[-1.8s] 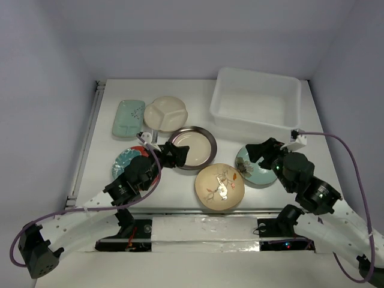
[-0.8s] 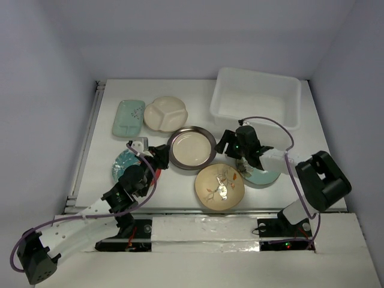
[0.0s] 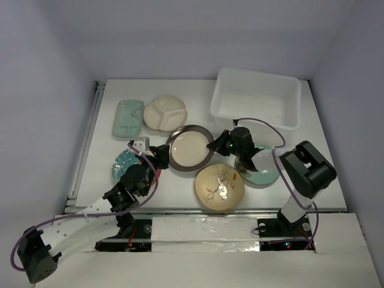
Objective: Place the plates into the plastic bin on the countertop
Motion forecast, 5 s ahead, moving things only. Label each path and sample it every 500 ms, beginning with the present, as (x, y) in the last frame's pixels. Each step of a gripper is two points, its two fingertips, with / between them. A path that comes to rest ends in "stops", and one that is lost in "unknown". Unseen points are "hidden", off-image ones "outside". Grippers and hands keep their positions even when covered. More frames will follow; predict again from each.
cream plate with dark metallic rim: (190, 148) (202, 146) (222, 130) (241, 114) (251, 108) stops
red plate with teal flower: (137, 169) (137, 169) (137, 169) (137, 169) (137, 169) (137, 169) (137, 169) (136, 168) (143, 168) (164, 162) (233, 106)
robot's left gripper: (164, 144)/(168, 144) (156, 144)/(157, 143) (157, 144)/(159, 144) (159, 145)/(161, 145) (161, 146)/(162, 145) (160, 145)/(162, 145) (140, 145)/(142, 145) (143, 146)/(145, 146) (143, 146)/(145, 146) (144, 146)/(148, 145) (160, 147)/(168, 148)
robot's right gripper: (208, 144)/(209, 144) (222, 143)/(222, 143) (271, 95)/(271, 95) (269, 108)/(269, 109) (267, 101)/(277, 110) (253, 91)/(253, 91) (171, 154)/(176, 154) (154, 167)/(161, 168) (151, 168)/(151, 168) (181, 160)/(182, 160) (249, 108)/(250, 108)

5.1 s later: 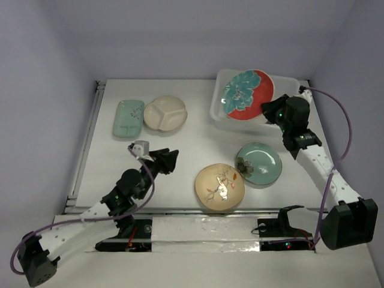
red plate with teal flower: (248, 95) (260, 103) (256, 108) (256, 109) (253, 110) stops
tan plate with bird pattern: (220, 187) (220, 187) (220, 187) (220, 187) (220, 187) (224, 188) (214, 183) (206, 180) (212, 168) (230, 124) (244, 99)
robot's left gripper: (169, 148)/(177, 150) (189, 155)/(202, 160) (195, 162)/(207, 166) (188, 173)/(201, 176) (191, 178)/(203, 181) (204, 179)/(206, 179) (195, 175)/(197, 175) (187, 168)/(189, 168) (191, 157)/(192, 157) (207, 112)/(208, 112) (228, 81)/(229, 80)
robot's right gripper: (261, 104)/(262, 104) (274, 110)/(274, 110) (270, 113)/(270, 113) (273, 107)/(283, 118) (279, 104)/(288, 113) (269, 125)/(275, 131) (267, 126)/(273, 131) (265, 127)/(271, 131) (266, 127)/(273, 131) (282, 125)/(288, 130) (283, 129)/(285, 131)

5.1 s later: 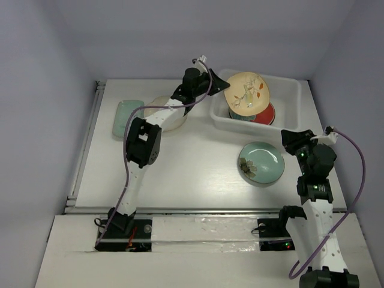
tan plate with bird pattern: (247, 94) (254, 103) (253, 107) stops
round green plate with flower: (261, 163) (261, 163) (261, 163) (261, 163) (261, 163) (261, 163) (261, 163) (261, 163) (263, 162) (245, 175) (232, 176)
robot's left gripper: (229, 84)/(230, 84) (236, 93)/(237, 93) (236, 101)/(239, 100) (233, 102)/(248, 102) (240, 74)/(255, 77) (228, 146)/(229, 147) (229, 163)/(238, 165) (239, 162)/(247, 163) (242, 157)/(245, 158) (224, 166)/(226, 166) (214, 163)/(215, 163)

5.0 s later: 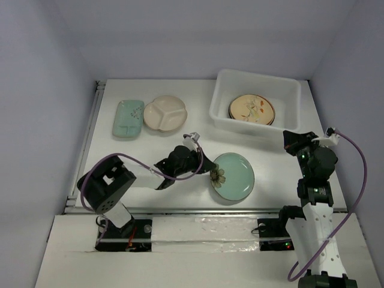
round green plate with flower: (232, 176) (229, 153) (244, 106) (250, 96) (251, 105) (252, 108) stops
robot's left gripper: (215, 164)/(216, 164) (208, 142)/(209, 142) (224, 87)/(225, 87) (233, 84)/(234, 84) (237, 96)/(238, 96) (231, 98)/(244, 95) (214, 71)/(217, 71) (157, 123)/(159, 123) (142, 126)/(151, 118) (148, 122)/(154, 117) (146, 122)/(155, 115)

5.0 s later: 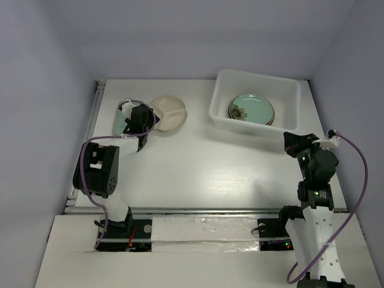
cream three-section plate: (166, 113) (166, 113) (166, 113) (172, 112) (175, 121) (174, 120) (189, 108) (228, 93) (252, 101) (259, 106) (254, 108)
robot's left gripper: (146, 122)/(154, 115) (147, 131)/(154, 124) (150, 126)/(155, 121) (154, 122)/(156, 121) (155, 127)/(157, 125) (152, 122)/(154, 121) (159, 108)/(161, 106) (205, 83)/(207, 82) (235, 89)/(237, 88) (239, 98)/(241, 98) (229, 97)/(245, 95)

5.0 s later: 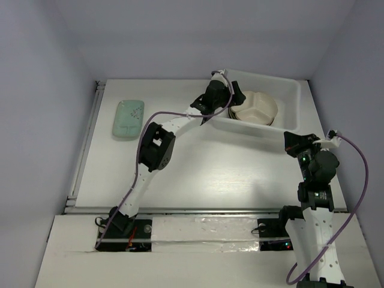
rectangular mint green plate: (128, 118) (128, 118) (128, 118) (128, 118) (129, 117) (135, 116) (144, 115) (155, 109) (204, 76) (249, 85) (260, 101)
robot's left gripper: (230, 99)/(245, 97) (190, 74)/(194, 73) (126, 126)/(127, 123) (119, 141)/(124, 132) (122, 138)/(125, 131) (124, 131)/(124, 129) (130, 134)/(131, 133) (135, 123)/(135, 122) (177, 85)/(178, 84) (228, 84)/(229, 83) (238, 100)/(240, 99)

